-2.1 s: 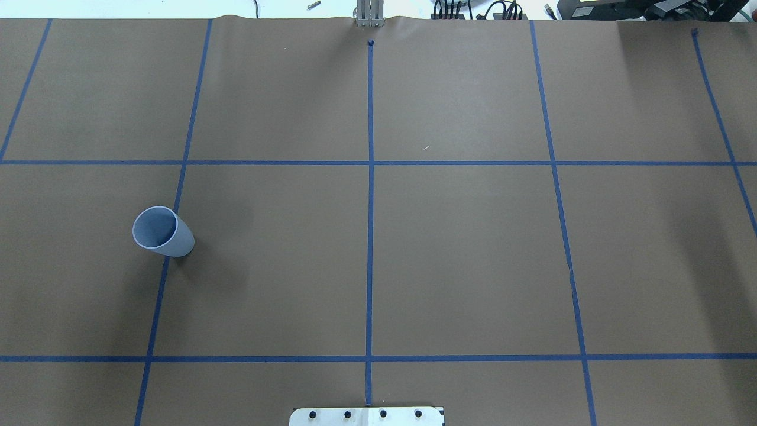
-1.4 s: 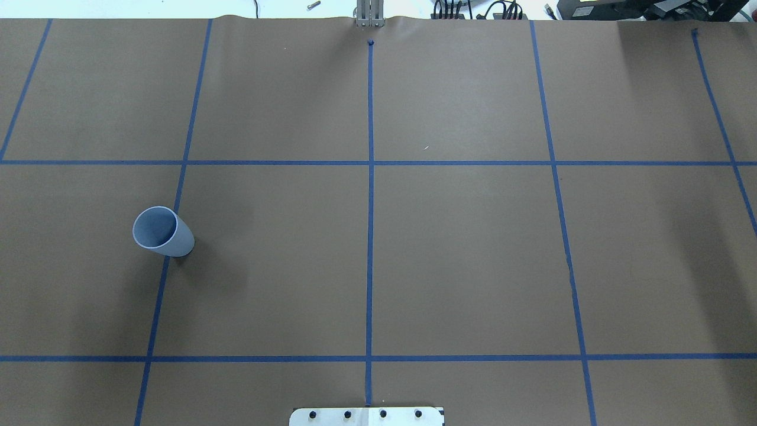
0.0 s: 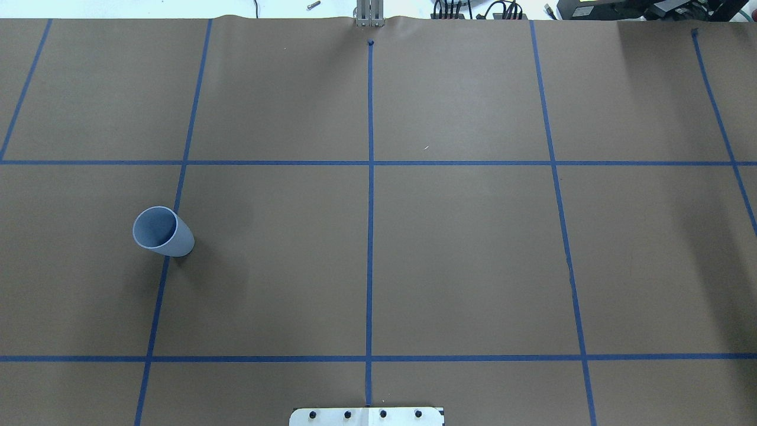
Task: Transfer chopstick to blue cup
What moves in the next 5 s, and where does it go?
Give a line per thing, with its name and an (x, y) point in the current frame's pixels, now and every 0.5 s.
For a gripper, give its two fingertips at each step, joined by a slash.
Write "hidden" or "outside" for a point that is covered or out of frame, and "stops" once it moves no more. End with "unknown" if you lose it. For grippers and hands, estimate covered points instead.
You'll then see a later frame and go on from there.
blue cup: (163, 232) (163, 232) (163, 232) (165, 232) (173, 231) (181, 231) (233, 223) (316, 218) (349, 232) (378, 245) (376, 247)
robot's left gripper: outside (45, 113)/(86, 123) (102, 174)/(145, 184) (115, 201)/(157, 212) (135, 219)/(165, 229) (161, 224)/(163, 225) (214, 202)/(216, 203) (295, 215)/(298, 215) (350, 240)/(352, 240) (358, 243)/(361, 243) (346, 231)/(372, 235)

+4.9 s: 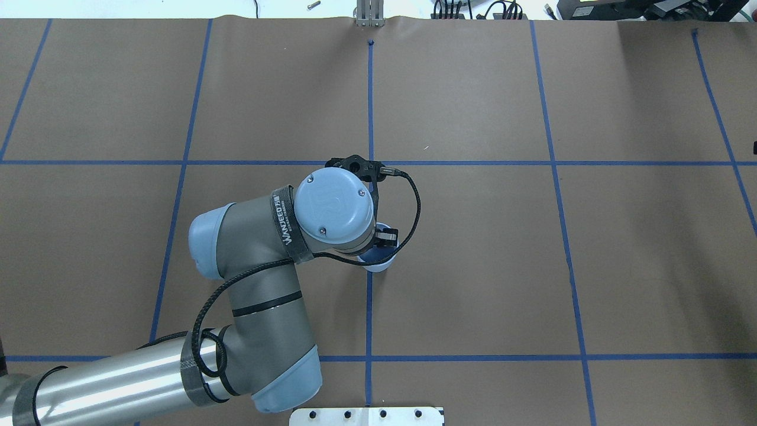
robot's left gripper: (353, 239)/(367, 240) (286, 186)/(337, 198) (107, 90)/(152, 118) outside outside outside outside outside outside outside outside

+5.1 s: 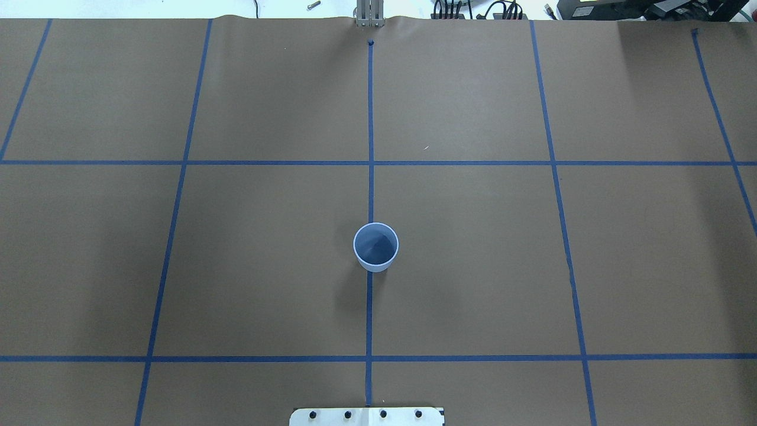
pink chopstick: hidden hidden (740, 115) (552, 120) (453, 152) (408, 186) (400, 214) (389, 227) (394, 229) stops
robot's right gripper: outside outside outside (588, 62)/(592, 65) (468, 106)/(472, 109) (436, 141)/(440, 144) (429, 164)/(433, 167) (403, 151)/(433, 169) (430, 87)/(484, 110) (557, 59)/(613, 65) (711, 96)/outside

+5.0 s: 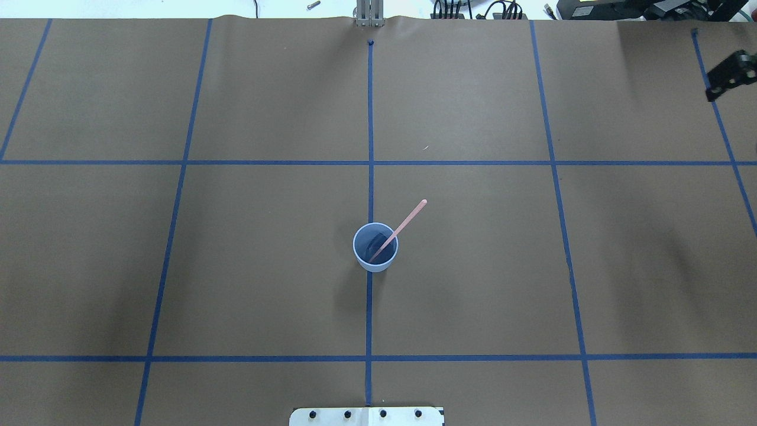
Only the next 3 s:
robot's right gripper: (711, 96)/outside outside outside outside outside stops

